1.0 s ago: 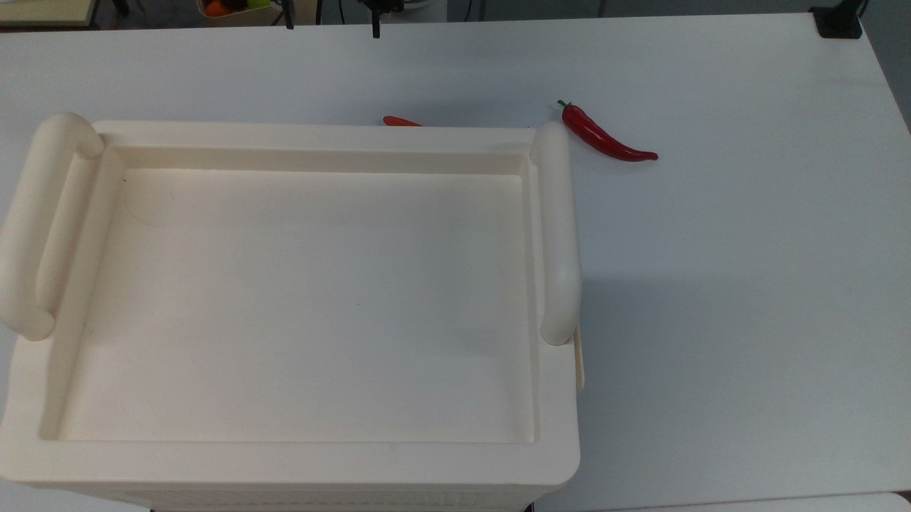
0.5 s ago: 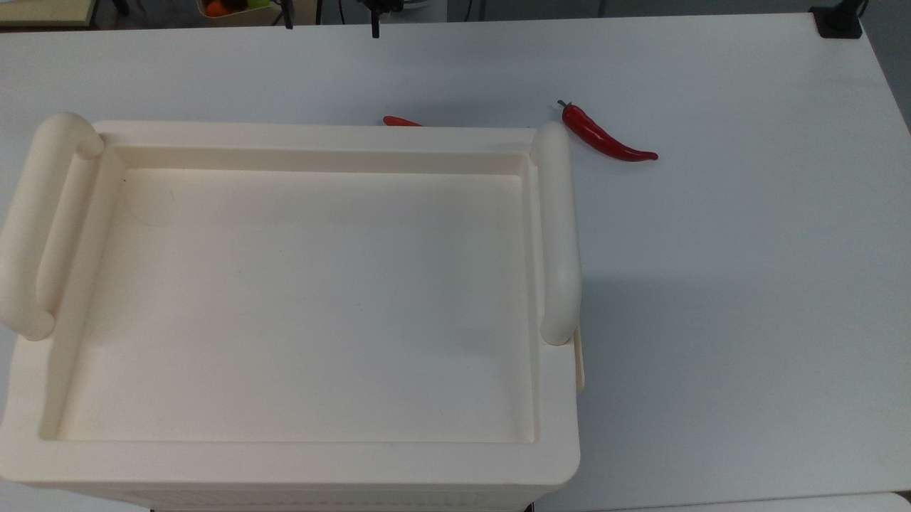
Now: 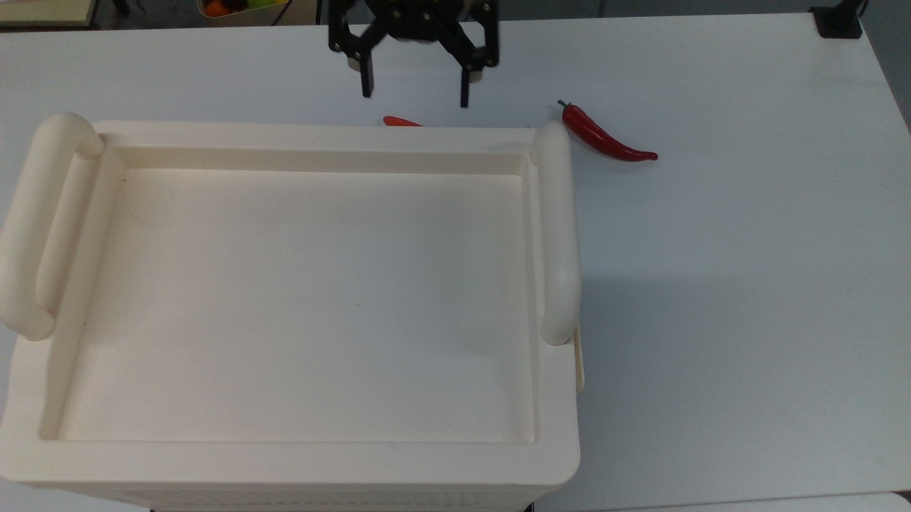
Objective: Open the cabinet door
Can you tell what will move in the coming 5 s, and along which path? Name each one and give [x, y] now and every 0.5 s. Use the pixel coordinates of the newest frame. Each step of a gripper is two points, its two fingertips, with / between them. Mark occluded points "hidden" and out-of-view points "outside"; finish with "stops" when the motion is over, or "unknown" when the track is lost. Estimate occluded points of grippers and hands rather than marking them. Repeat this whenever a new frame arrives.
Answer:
gripper: [371, 90]/[457, 99] [401, 158]/[495, 164] [420, 185]/[511, 191] [462, 195]/[514, 197] [453, 196]/[505, 198] [462, 200]/[482, 202] [466, 198]/[480, 199] [438, 160]/[478, 164] [399, 99]/[493, 111] [406, 70]/[514, 79] [432, 124]/[536, 130]

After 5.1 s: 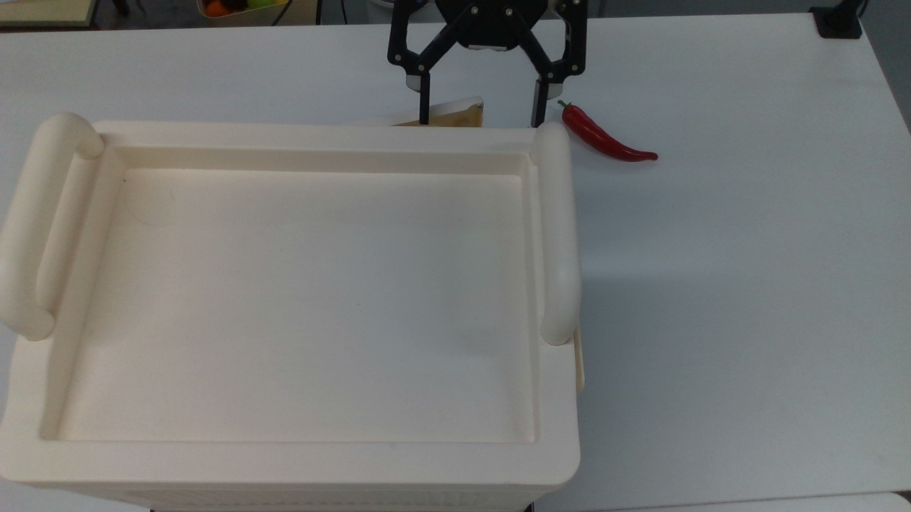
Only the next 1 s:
cream plastic cabinet door: [333, 175] [298, 133] [255, 106]
gripper: [429, 124]/[532, 129] [383, 49]/[477, 59] [350, 30]/[439, 33]

